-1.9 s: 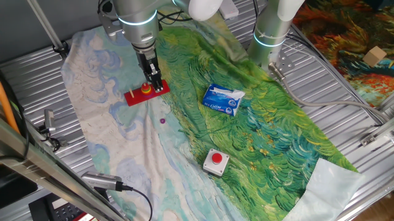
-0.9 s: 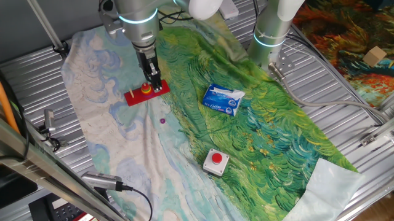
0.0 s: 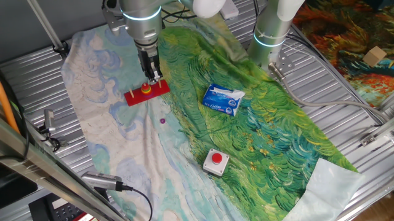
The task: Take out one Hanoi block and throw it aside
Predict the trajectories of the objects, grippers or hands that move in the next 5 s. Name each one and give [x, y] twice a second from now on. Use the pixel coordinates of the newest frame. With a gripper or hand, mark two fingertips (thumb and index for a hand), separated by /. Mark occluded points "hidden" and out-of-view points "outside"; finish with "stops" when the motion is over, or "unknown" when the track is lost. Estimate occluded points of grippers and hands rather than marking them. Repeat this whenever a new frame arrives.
red Hanoi tower base with rings: [147, 93] [147, 93] [147, 93] [147, 93] [146, 93] [144, 95] [141, 104] [136, 114] [132, 117] stops
human hand: outside outside [88, 110]/[96, 101] [116, 110]/[126, 103] [123, 107]/[127, 96] [123, 106]/[125, 95] [121, 108]/[125, 99] [118, 108]/[125, 102] [116, 107]/[124, 103] outside outside

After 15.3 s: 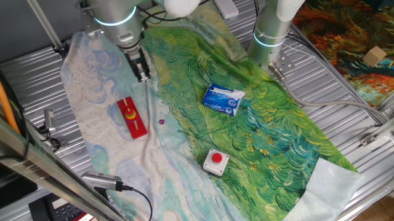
gripper: [146, 82]/[146, 82] [134, 89]/[134, 89] [138, 95]/[138, 95] [141, 98]/[141, 98] stops

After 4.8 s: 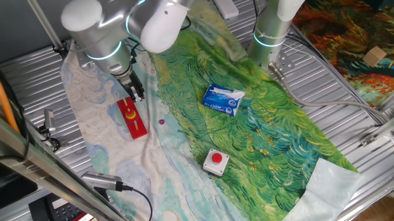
gripper: [142, 100]/[142, 100] [142, 101]/[142, 101] [132, 101]/[132, 101] [134, 105]/[134, 105] [131, 108]/[131, 108] [130, 108]/[130, 108] [128, 113]/[127, 108] [129, 114]/[127, 108] [128, 113]/[127, 109] [128, 115]/[126, 108] [129, 116]/[126, 108]

